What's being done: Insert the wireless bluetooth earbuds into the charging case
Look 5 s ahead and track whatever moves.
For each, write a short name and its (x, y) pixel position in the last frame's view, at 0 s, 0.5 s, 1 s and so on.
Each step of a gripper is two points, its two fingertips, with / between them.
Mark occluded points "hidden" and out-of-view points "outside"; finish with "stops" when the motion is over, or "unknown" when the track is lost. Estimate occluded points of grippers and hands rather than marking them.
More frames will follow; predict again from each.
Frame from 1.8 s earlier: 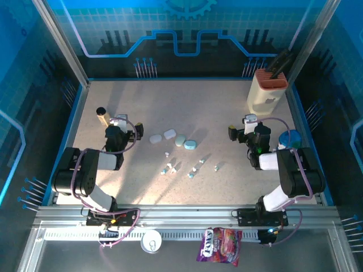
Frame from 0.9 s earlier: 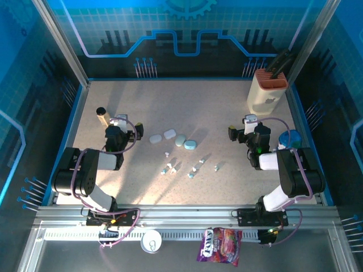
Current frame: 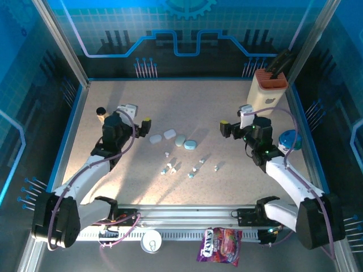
white earbud charging case: (155, 139) (155, 139) (155, 139) (155, 139) hidden hidden (175, 136) (186, 141) (189, 142) (193, 138) (198, 132)
robot's left gripper: (127, 112)/(147, 118) (146, 121)/(158, 136) (151, 130)/(159, 145) (153, 133)/(159, 145) (155, 138)/(158, 145) (158, 133)/(161, 138) (177, 132)/(179, 139) (185, 139)/(186, 147) (188, 142)/(188, 149) (185, 133)/(189, 153) (189, 126)/(195, 143)
robot's right gripper: (223, 121)/(242, 115) (205, 145)/(222, 137) (207, 146)/(224, 138) (207, 145)/(224, 138) (211, 146)/(229, 143) (203, 140)/(218, 141) (194, 139)/(202, 144) (189, 140)/(195, 144) (188, 142)/(190, 144) (196, 137)/(197, 138) (203, 130)/(203, 132)

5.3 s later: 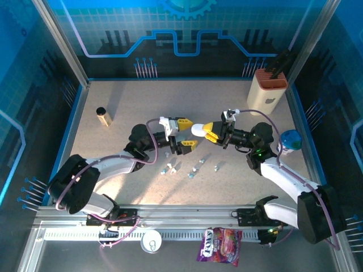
white earbud charging case: (199, 130) (199, 129) (199, 129) (199, 129) (199, 129) (200, 130) (197, 135) (193, 134) (191, 132) (188, 131) (188, 130)
robot's left gripper: (194, 125)/(198, 141) (199, 127)/(201, 141) (200, 124)/(202, 137) (201, 126)/(203, 136) (202, 127)/(203, 137) (202, 129)/(203, 136) (200, 134)/(200, 141) (195, 133)/(196, 139) (192, 131)/(193, 138) stops
robot's right gripper: (204, 128)/(203, 131) (204, 126)/(203, 129) (204, 127)/(203, 130) (204, 127)/(203, 130) (204, 127)/(203, 130) (205, 127)/(203, 133) (216, 122)/(219, 127) (212, 137)/(223, 126) (195, 140)/(206, 121) (192, 133)/(204, 115) (195, 121)/(211, 108)

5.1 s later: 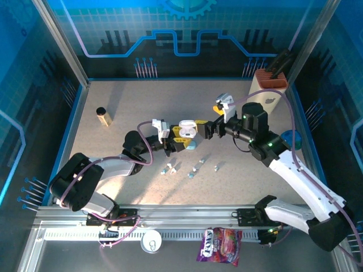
white earbud charging case: (188, 130) (178, 123) (168, 120) (160, 117) (158, 118) (159, 119) (159, 119) (159, 119) (161, 121) (169, 124) (180, 126)
white wireless earbud: (167, 154) (167, 154) (167, 154) (167, 154) hidden hidden hidden (170, 155) (175, 156) hidden hidden
robot's left gripper: (190, 131)/(191, 138) (180, 125)/(182, 131) (170, 120)/(173, 126) (162, 119)/(165, 125) (160, 121)/(164, 126) (161, 121)/(164, 126) (161, 121)/(164, 127) (161, 121)/(164, 127) (160, 121)/(164, 126) (170, 127)/(173, 132) (182, 128)/(185, 132)
robot's right gripper: (197, 121)/(214, 109) (206, 134)/(220, 131) (194, 156)/(205, 156) (170, 156)/(180, 155) (163, 154)/(171, 153) (162, 154)/(170, 153) (165, 154)/(169, 153) (166, 153)/(168, 153) (187, 149)/(189, 149) (211, 148)/(212, 148) (213, 141)/(215, 141)

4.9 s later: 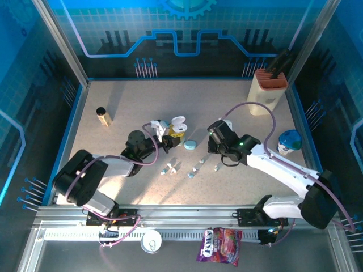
white earbud charging case: (179, 125) (185, 127) (189, 129) (189, 129) (181, 125) (168, 120) stops
robot's left gripper: (180, 127)/(183, 132) (188, 129)/(192, 134) (190, 130)/(193, 135) (190, 129)/(193, 135) (183, 127)/(187, 132) (167, 119)/(171, 124) (165, 121)/(170, 126) (166, 123)/(170, 128) stops
robot's right gripper: (214, 143)/(215, 143) (200, 129)/(202, 129) (189, 128)/(191, 128) (185, 129)/(191, 129) (198, 132)/(208, 131) (191, 151)/(199, 152) (169, 158)/(176, 157) (162, 160)/(169, 159) (164, 164)/(170, 163) (167, 166)/(171, 165) (168, 167)/(171, 166)

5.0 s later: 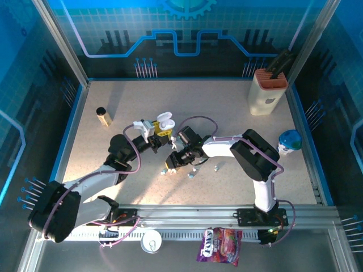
white earbud charging case: (166, 122) (166, 122) (167, 123) (169, 126) (171, 132) (174, 136) stops
white wireless earbud: (164, 126) (164, 126) (165, 126) (166, 130) (168, 135) (171, 139) stops
white wireless earbud: hidden hidden (180, 161) (189, 154) (194, 148) (188, 136) (182, 138) (180, 138) stops
robot's left gripper: (167, 124)/(171, 129) (167, 123)/(171, 128) (167, 124)/(172, 129) (169, 127)/(173, 131) (171, 134)/(175, 139) (173, 139)/(177, 144) stops
robot's right gripper: (168, 167)/(171, 166) (169, 167)/(171, 166) (180, 154)/(182, 154) (193, 155)/(195, 154) (195, 144)/(197, 144) (188, 132)/(190, 131) (181, 135)/(184, 134) (180, 136)/(182, 135) stops

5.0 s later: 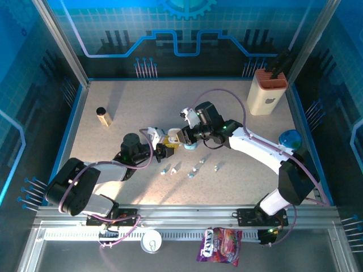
robot's left gripper: (175, 140)/(178, 145) (176, 139)/(178, 144) (176, 139)/(178, 144) (176, 138)/(178, 143) (176, 138)/(178, 144) (176, 138)/(178, 143) (176, 136)/(179, 142) (176, 136)/(179, 141) (176, 133)/(179, 139) (177, 130)/(179, 136) (177, 129)/(180, 135)
robot's right gripper: (178, 136)/(180, 135) (179, 135)/(181, 134) (179, 134)/(180, 133) (180, 134)/(181, 132) (178, 137)/(181, 134) (178, 137)/(184, 130) (178, 123)/(186, 119) (178, 128)/(186, 124) (183, 127)/(192, 127) (178, 128)/(184, 131) (176, 127)/(180, 131)

